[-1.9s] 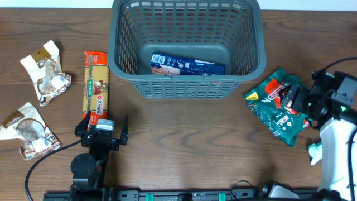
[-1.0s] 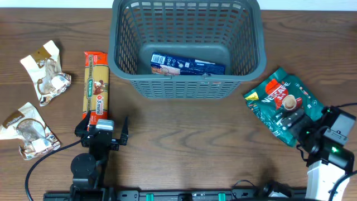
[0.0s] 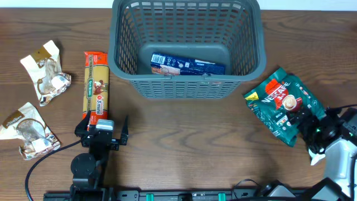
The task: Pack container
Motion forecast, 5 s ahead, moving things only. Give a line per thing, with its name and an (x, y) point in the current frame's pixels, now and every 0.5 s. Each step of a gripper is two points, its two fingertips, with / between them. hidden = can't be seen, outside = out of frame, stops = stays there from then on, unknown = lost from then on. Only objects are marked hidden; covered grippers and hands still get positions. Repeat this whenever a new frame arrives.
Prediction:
green Nescafe coffee bag: (284, 106) (284, 106) (284, 106) (284, 106) (284, 106) (285, 104) (282, 97) (295, 78) (312, 53) (319, 25) (298, 8)
robot's right gripper: (289, 115)/(304, 135) (289, 122)/(301, 143) (286, 119)/(298, 136) (285, 117)/(296, 133) (284, 116)/(291, 127) (286, 120)/(287, 121) (286, 109)/(286, 110) (296, 84)/(296, 85) (313, 62)/(313, 63) (344, 21)/(344, 21) (314, 3)/(315, 4)

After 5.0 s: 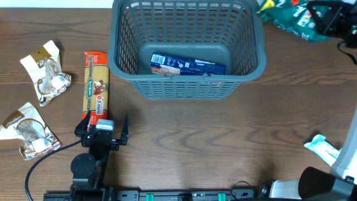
green Nescafe coffee bag: (298, 8) (271, 11) (250, 23) (229, 36) (214, 43) (213, 49) stops
robot's right gripper: (314, 3)/(315, 4) (283, 5)/(283, 5) (248, 24)/(248, 24) (233, 41)/(233, 40) (220, 51)/(220, 51) (217, 56)/(218, 56) (205, 59)/(227, 51) (202, 53)/(224, 44) (203, 37)/(226, 26) (266, 11)/(298, 9) (302, 30)/(341, 35)

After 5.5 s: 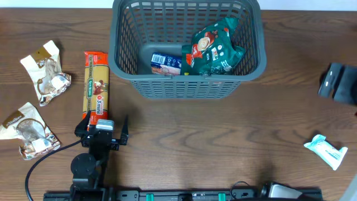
small light teal packet: (326, 152) (326, 152) (326, 152) (326, 152) (326, 152) (326, 152) (326, 152) (325, 152) (325, 152) (325, 141) (336, 93)
robot's right gripper: (327, 81)/outside (313, 129)/(341, 153) (317, 142)/(333, 172) (321, 151)/(321, 180) (330, 145)/(327, 173) (338, 142)/(329, 169) (335, 144)/(324, 169) (331, 144)/(321, 168) (327, 156)/(327, 156) (327, 142)/(327, 142) (341, 90)/(341, 90)

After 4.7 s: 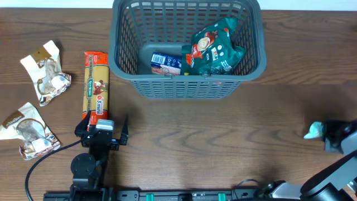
green Nescafe coffee bag: (213, 50) (213, 50) (213, 50) (213, 50) (213, 50) (213, 51) (213, 52) (211, 56) stops
small light teal packet: (324, 135) (344, 66) (308, 10) (259, 24) (210, 39) (186, 52) (179, 63) (172, 76) (152, 85) stops
dark blue box: (187, 65) (187, 65) (187, 65) (187, 65) (187, 65) (187, 66) (187, 67) (187, 72) stops
robot's right gripper: (327, 130)/(327, 130) (348, 55)/(348, 55) outside (228, 9)/(228, 9) (198, 30)/(198, 30) (182, 57)/(182, 57) (181, 65)/(181, 65) (172, 75)/(191, 60) (176, 58)/(197, 46) outside (328, 11)/outside

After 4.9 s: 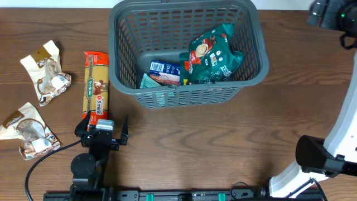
robot's left gripper: (92, 112)/(122, 116) (92, 112)/(122, 116) (92, 112)/(122, 116) (92, 112)/(123, 116) (93, 110)/(124, 114) (56, 98)/(95, 95) (60, 81)/(97, 79) (55, 103)/(89, 92) (69, 108)/(99, 103) (79, 107)/(106, 104) (79, 96)/(105, 95)
robot's right gripper: (320, 8)/outside (338, 13)/outside stops

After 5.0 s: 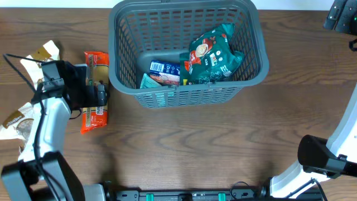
orange spaghetti pack: (95, 92) (95, 92) (95, 92) (95, 92) (95, 91) (95, 87) (91, 85) (70, 72) (57, 48) (77, 19) (105, 4)
robot's left gripper: (79, 96)/(105, 95) (84, 100)/(108, 99) (83, 94)/(107, 92) (85, 93)/(109, 92) (89, 92)/(104, 92) (96, 88)/(97, 88) (93, 89)/(94, 89) (71, 76)/(73, 76) (47, 42)/(50, 42) (77, 16)/(79, 16) (133, 2)/(135, 4)

